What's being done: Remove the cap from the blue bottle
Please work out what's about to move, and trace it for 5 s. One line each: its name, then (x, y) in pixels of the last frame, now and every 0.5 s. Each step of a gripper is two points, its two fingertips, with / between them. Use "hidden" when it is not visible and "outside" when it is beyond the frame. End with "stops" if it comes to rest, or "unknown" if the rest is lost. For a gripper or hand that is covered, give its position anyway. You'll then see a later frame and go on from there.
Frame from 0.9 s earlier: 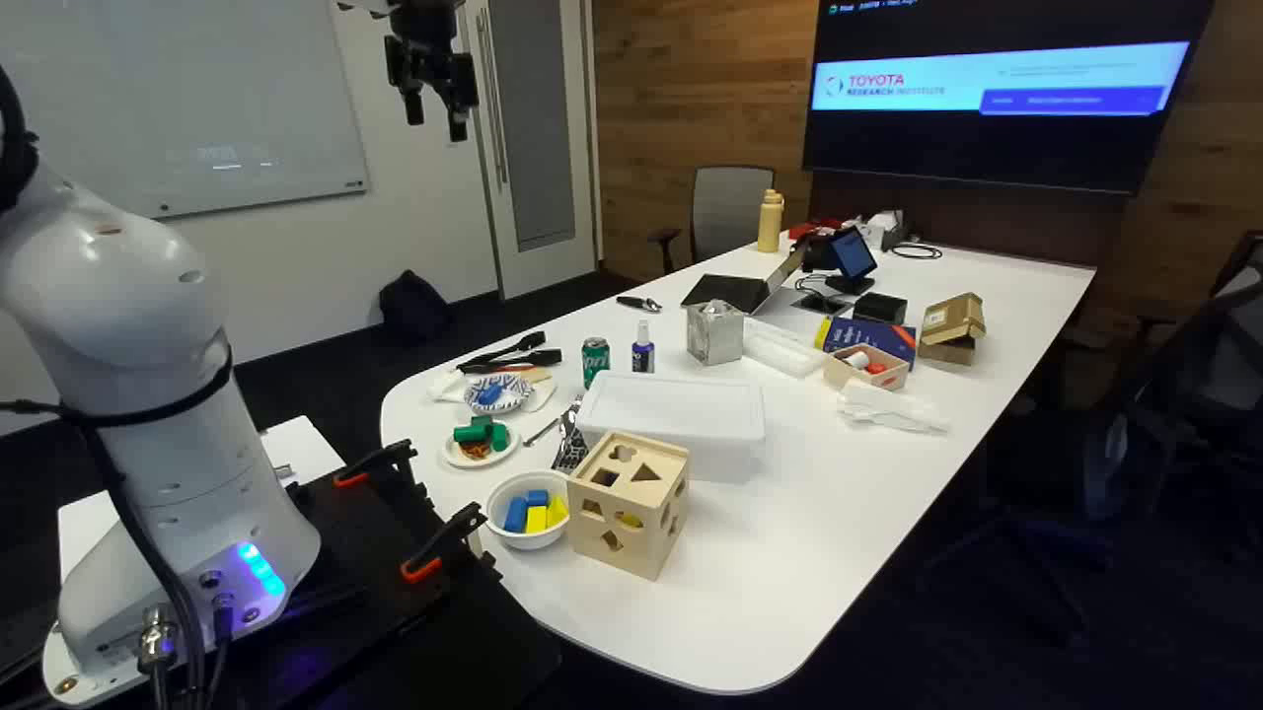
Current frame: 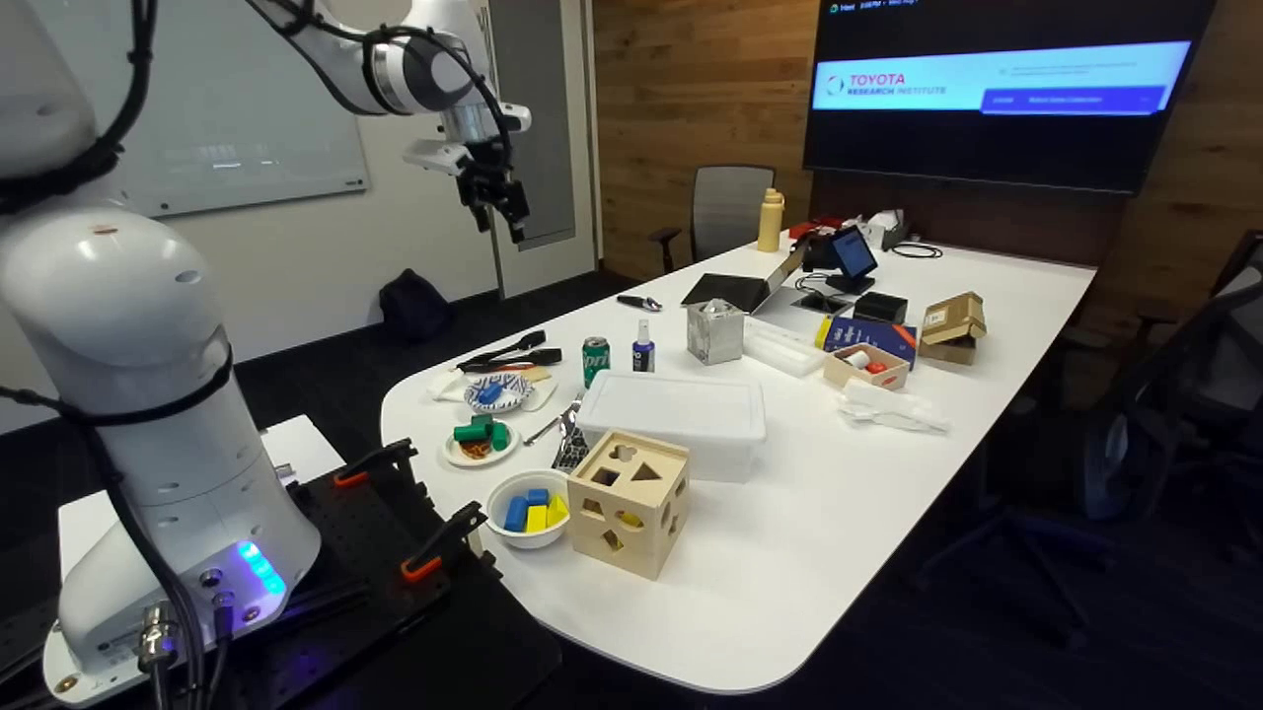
small clear bottle cap: (643, 327) (643, 327) (643, 327) (643, 327) (643, 327) (645, 327) (646, 326) (646, 325) (629, 327) (612, 328) (589, 338)
gripper: (518, 239)/(487, 229) (569, 280)/(544, 273) (597, 295)/(575, 284) (619, 309)/(600, 294) (635, 316)/(617, 301) (647, 326)/(629, 312) (647, 331)/(637, 323) (649, 329)/(644, 325) (648, 317)/(642, 313) (640, 305)/(635, 301) (592, 343)/(587, 339)

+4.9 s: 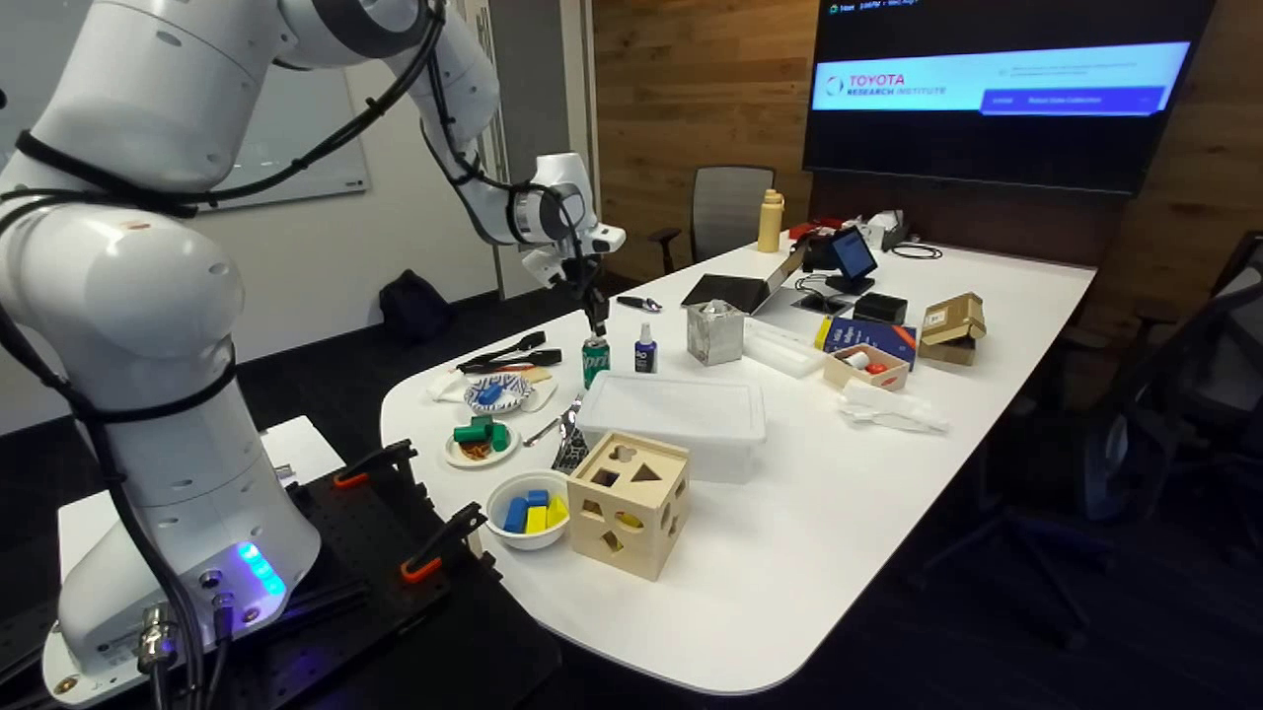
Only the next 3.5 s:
small clear bottle cap: (600, 329) (560, 362) (526, 392) (525, 407) stops
gripper: (602, 333)/(598, 329) (557, 369)/(553, 364) (527, 393)/(522, 387) (526, 409)/(521, 404) (537, 415)/(528, 404) (557, 396)/(541, 378) (559, 388)/(543, 370) (570, 333)/(552, 316)

